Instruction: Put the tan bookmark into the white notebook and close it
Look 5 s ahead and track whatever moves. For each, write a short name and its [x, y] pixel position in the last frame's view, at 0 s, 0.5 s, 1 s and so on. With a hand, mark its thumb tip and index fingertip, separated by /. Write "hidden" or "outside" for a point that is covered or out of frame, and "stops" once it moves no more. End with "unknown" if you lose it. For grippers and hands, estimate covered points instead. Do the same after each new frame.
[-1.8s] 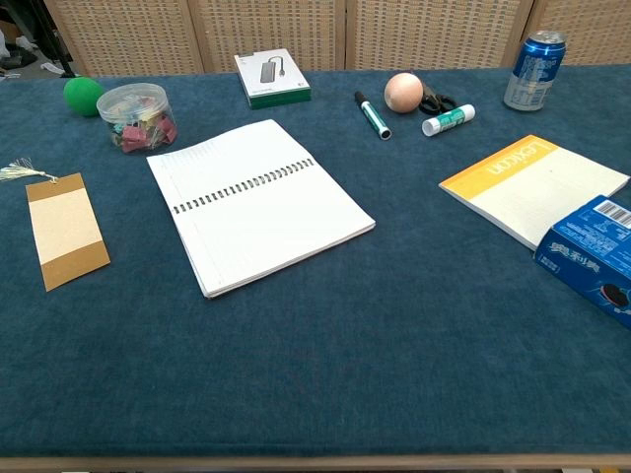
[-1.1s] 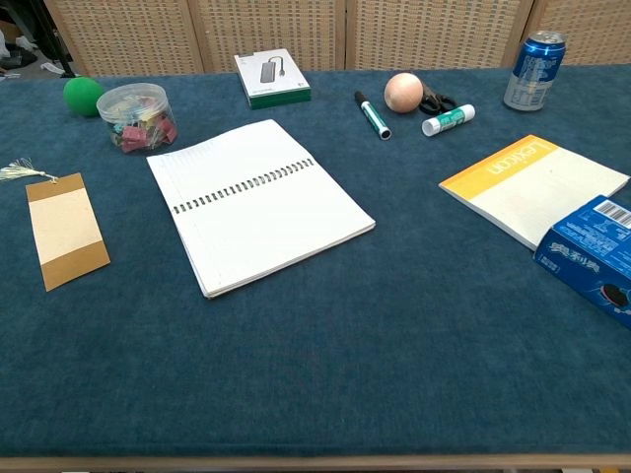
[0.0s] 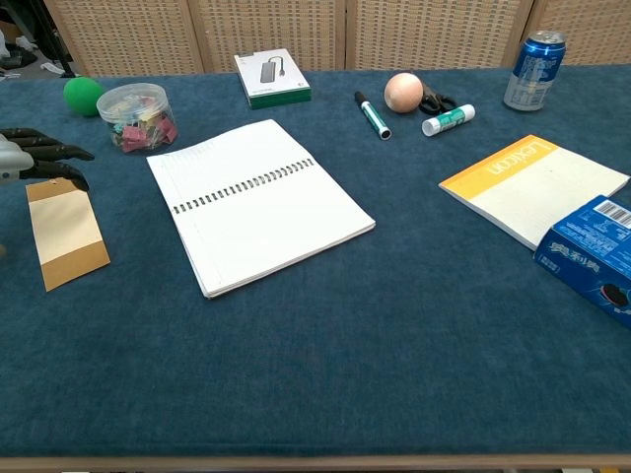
tan bookmark with tassel: [66, 229] [66, 229] [66, 229] [54, 228] [84, 177] [140, 145] [202, 128] [234, 131] [241, 149] [254, 161] [259, 177]
five-fingered robot hand: [5, 252]/[87, 190] [32, 262]/[112, 208] [35, 264]/[107, 217] [32, 263]/[89, 227] [79, 201]/[123, 157] [144, 165]/[167, 121] [214, 143]/[210, 104] [257, 143]/[238, 109] [270, 159]/[250, 125] [291, 169]/[265, 135] [315, 166]/[272, 116]

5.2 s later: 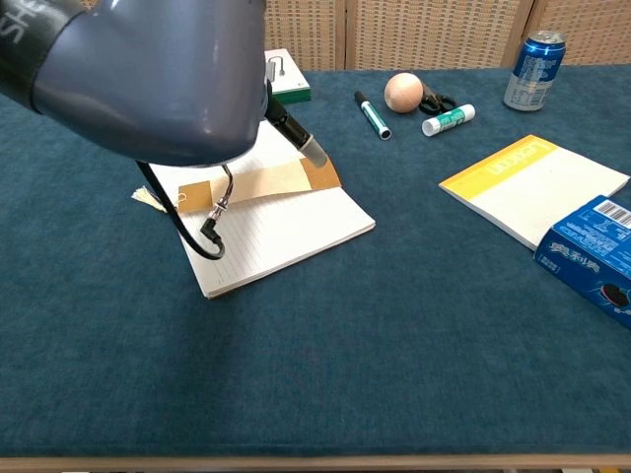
tan bookmark with tassel: [259, 183] [259, 183] [259, 183] [259, 183] [261, 181] [262, 183] [263, 184] [263, 184] [265, 186] [271, 192] [277, 199]
five-fingered robot hand: [323, 164]/[273, 106] [285, 163]/[273, 98] [229, 231]/[257, 155] [203, 239]/[236, 163] [200, 252]/[235, 177] [202, 263]/[241, 188] [220, 242]/[254, 168] [252, 231]/[278, 159] [270, 248]/[293, 176] [276, 263]/[301, 191] [278, 278]/[310, 202]

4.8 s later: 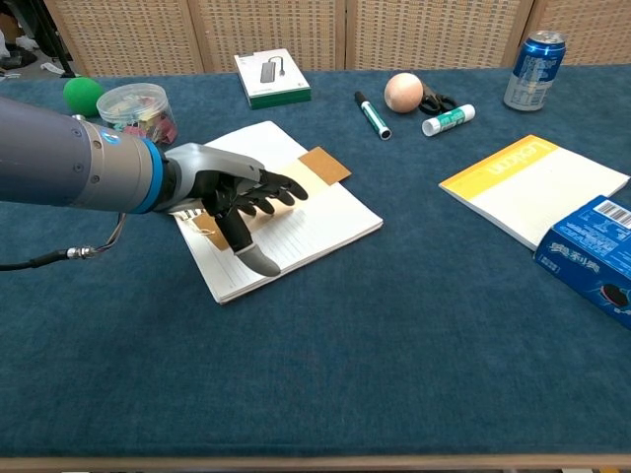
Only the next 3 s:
tan bookmark with tassel: [275, 196] [280, 206] [271, 210] [266, 208] [262, 207] stops
five-fingered robot hand: [279, 272]/[308, 197] [276, 289]/[315, 212] [254, 292]/[304, 217] [243, 286]/[294, 214] [234, 280]/[287, 211] [229, 267]/[283, 199] [227, 253]/[281, 184]

